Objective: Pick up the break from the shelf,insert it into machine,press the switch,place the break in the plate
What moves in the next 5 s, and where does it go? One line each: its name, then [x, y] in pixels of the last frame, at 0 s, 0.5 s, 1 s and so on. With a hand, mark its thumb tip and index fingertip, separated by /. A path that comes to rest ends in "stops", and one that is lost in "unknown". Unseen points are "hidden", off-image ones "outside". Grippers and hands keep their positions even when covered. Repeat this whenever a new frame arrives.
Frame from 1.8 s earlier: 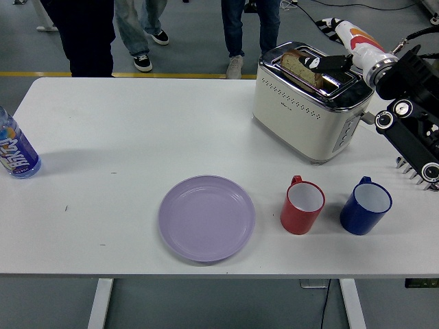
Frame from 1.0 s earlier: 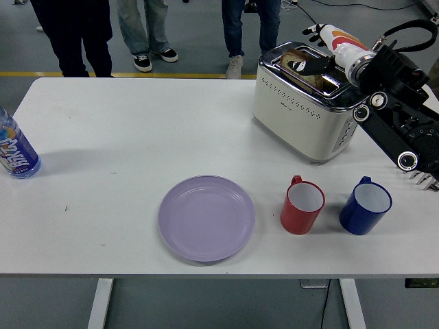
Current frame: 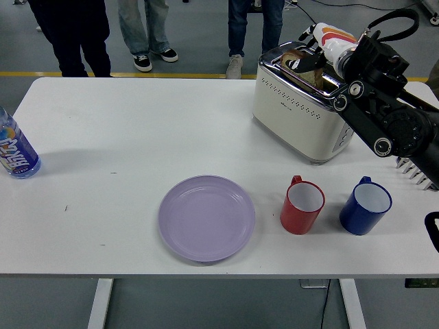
slice of bread: [299, 84] [299, 84] [299, 84] [299, 84] [300, 83] [302, 82] [302, 82] [302, 82] [301, 81] [303, 75] [309, 64]
robot hand: [285, 63]/[299, 40] [285, 66]/[296, 46] [285, 68]/[296, 49] [288, 69]/[298, 50] [292, 67]/[303, 52] [296, 63]/[307, 51] [296, 62]/[307, 50] [300, 61]/[307, 50] [299, 59]/[304, 50] [302, 53]/[308, 43] [311, 44]/[317, 34]

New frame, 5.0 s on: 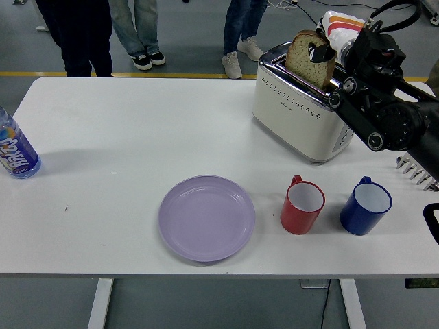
slice of bread: [309, 64] [315, 43] [318, 31] [316, 27] [310, 26] [301, 28] [289, 31] [277, 37] [267, 44] [258, 56] [251, 67]
robot hand: [311, 44]/[317, 34] [320, 17]/[327, 7] [325, 4]/[332, 0] [323, 0]/[330, 0] [317, 0]/[324, 0] [307, 0]/[313, 0] [293, 2]/[300, 0] [282, 7]/[288, 1] [271, 15]/[276, 3] [261, 29]/[265, 16] [252, 41]/[255, 27]

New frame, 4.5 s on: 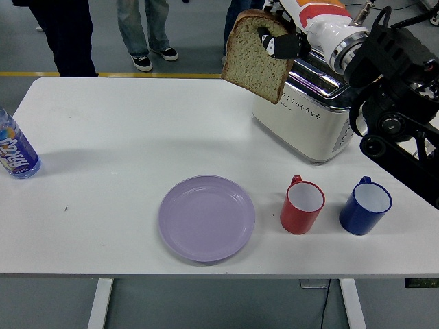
slice of bread: [258, 56] [251, 67] [242, 79] [236, 86] [236, 94] [229, 112] [220, 131] [206, 152] [191, 172] [181, 188] [177, 194]
robot hand: [261, 29]/[265, 16] [252, 41]/[255, 27] [243, 53]/[245, 38] [235, 61]/[237, 45] [235, 69]/[237, 53] [229, 86]/[230, 70] [220, 105]/[223, 88] [206, 125]/[210, 109] [192, 144]/[195, 128] [182, 158]/[185, 143] [180, 164]/[184, 149]

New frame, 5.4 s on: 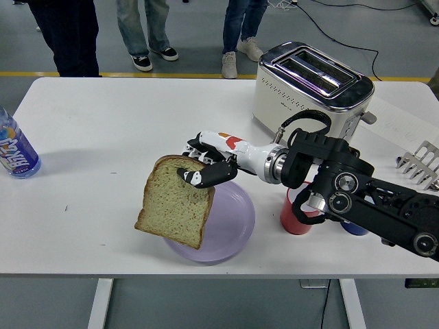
slice of bread: [176, 202] [179, 209] [184, 211] [190, 212] [195, 215] [196, 216] [195, 216] [197, 215] [198, 215] [200, 218] [200, 218]
robot hand: [179, 171]/[184, 157] [183, 179]/[188, 166] [187, 181]/[193, 169] [194, 184]/[200, 171] [200, 186]/[206, 174] [202, 188]/[207, 175] [203, 189]/[206, 174] [205, 189]/[203, 173] [206, 189]/[201, 172] [205, 184]/[200, 162] [185, 160]/[178, 130]

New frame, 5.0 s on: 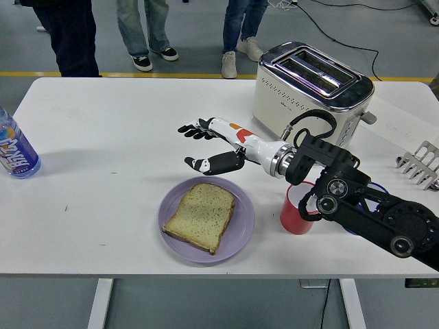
robot hand: [185, 160]/[178, 130] [183, 125]/[175, 89] [209, 79]/[199, 45] [264, 39]/[249, 5] [322, 6]/[313, 1] [385, 0]/[381, 0] [420, 0]/[418, 0] outside outside outside outside

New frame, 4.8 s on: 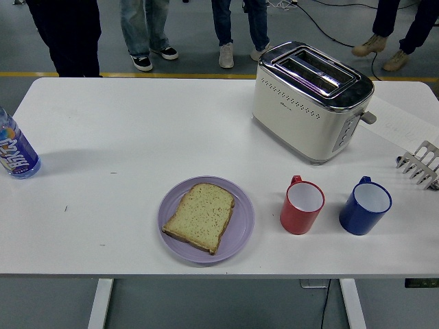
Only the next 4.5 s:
blue Fanta bottle: [12, 142] [12, 142] [12, 142] [12, 142] [12, 142] [12, 142] [11, 142] [14, 129] [49, 81] [90, 38]
human hand: outside outside outside outside [255, 8]/[246, 23] [116, 38]/[109, 55] [4, 71]/[0, 91] [1, 89]/[0, 102] [30, 42]/[25, 47] [74, 1]/[62, 5]

